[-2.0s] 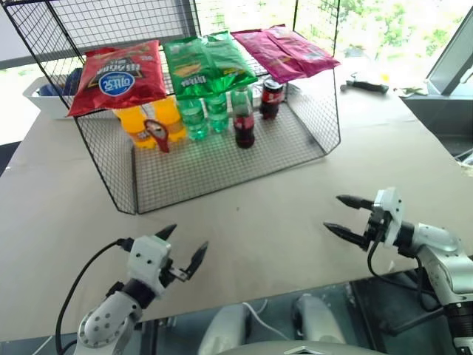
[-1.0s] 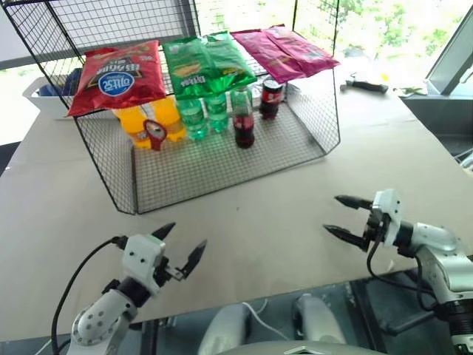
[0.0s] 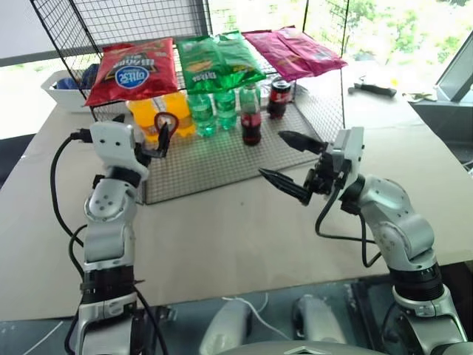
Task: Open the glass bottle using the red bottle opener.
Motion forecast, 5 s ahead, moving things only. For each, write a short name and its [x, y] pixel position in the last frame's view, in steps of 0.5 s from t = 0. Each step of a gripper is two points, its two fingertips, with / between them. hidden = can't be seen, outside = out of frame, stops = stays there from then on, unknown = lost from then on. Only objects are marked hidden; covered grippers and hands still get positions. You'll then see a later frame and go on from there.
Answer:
red bottle opener: [166, 127] [153, 126] [158, 129] [154, 128] [147, 127] [128, 123] [146, 130] [221, 141] [264, 169] [272, 175] [271, 176]
left gripper: [124, 114]/[166, 122] [146, 111]/[186, 121] [137, 117]/[178, 121] [138, 117]/[168, 120] [139, 114]/[148, 115] [115, 106]/[123, 107] [144, 113]/[151, 113] [230, 131]/[238, 132] [282, 161]/[289, 162] [292, 167]/[298, 168] [291, 167]/[297, 169]
right gripper: [278, 132]/[258, 169] [279, 131]/[258, 167] [279, 133]/[259, 169] [280, 133]/[259, 168] [281, 132]/[259, 168] [281, 132]/[259, 168] [279, 138]/[261, 176] [282, 179]/[274, 211] [273, 198]/[273, 227] [272, 207]/[274, 225] [271, 208]/[273, 222]

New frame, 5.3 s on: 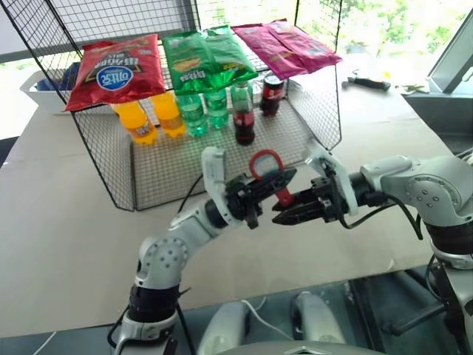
red bottle opener: [271, 176] [273, 179] [273, 180] [289, 169] [314, 152] [339, 135] [338, 136] [340, 138] [355, 125] [368, 110] [368, 107]
glass cola bottle: [243, 114] [243, 114] [243, 114] [244, 114] [245, 113] [246, 112] [244, 113] [244, 113] [251, 134] [260, 167] [266, 181]
red bottle cap: hidden hidden hidden hidden hidden hidden hidden hidden hidden [263, 135] [268, 151]
left gripper: [291, 168]/[297, 169] [294, 171]/[300, 173] [295, 172]/[301, 174] [278, 159]/[290, 163] [250, 137]/[271, 143] [221, 115]/[251, 123] [228, 108]/[259, 114] [234, 104]/[260, 107] [246, 124]/[267, 134] [260, 153]/[280, 172] [266, 155]/[290, 181]
right gripper: [271, 209]/[272, 220] [265, 211]/[265, 223] [262, 211]/[262, 219] [277, 193]/[279, 197] [304, 163]/[309, 163] [330, 133]/[338, 129] [330, 132]/[338, 128] [332, 133]/[340, 129] [347, 120]/[356, 115] [360, 105]/[369, 100] [360, 102]/[368, 97]

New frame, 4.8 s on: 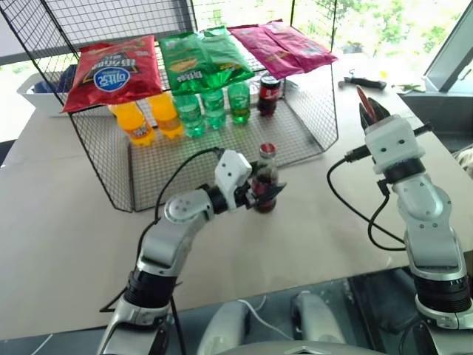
red bottle opener: [368, 107] [367, 106] [355, 109] [299, 150] [285, 160] [283, 159] [282, 154] [284, 145] [294, 126] [297, 134] [299, 138]
red bottle cap: [268, 149] [269, 155] [271, 154] [274, 156] [272, 158] [271, 157] [271, 155] [272, 155] hidden [224, 252] [231, 257]
left gripper: [265, 160]/[287, 183] [269, 147]/[295, 177] [267, 153]/[285, 167] [270, 154]/[285, 167] [268, 156]/[283, 169] [267, 156]/[282, 169] [267, 155]/[282, 167] [268, 155]/[283, 167] [269, 155]/[284, 167] [265, 158]/[282, 175] [259, 163]/[282, 187]
right gripper: [360, 102]/[369, 97] [359, 102]/[368, 97] [347, 108]/[354, 103] [294, 143]/[300, 137] [281, 151]/[285, 144] [279, 146]/[283, 141] [282, 137]/[285, 131] [286, 124]/[288, 118] [295, 100]/[298, 93] [295, 123]/[299, 117] [294, 136]/[299, 131]

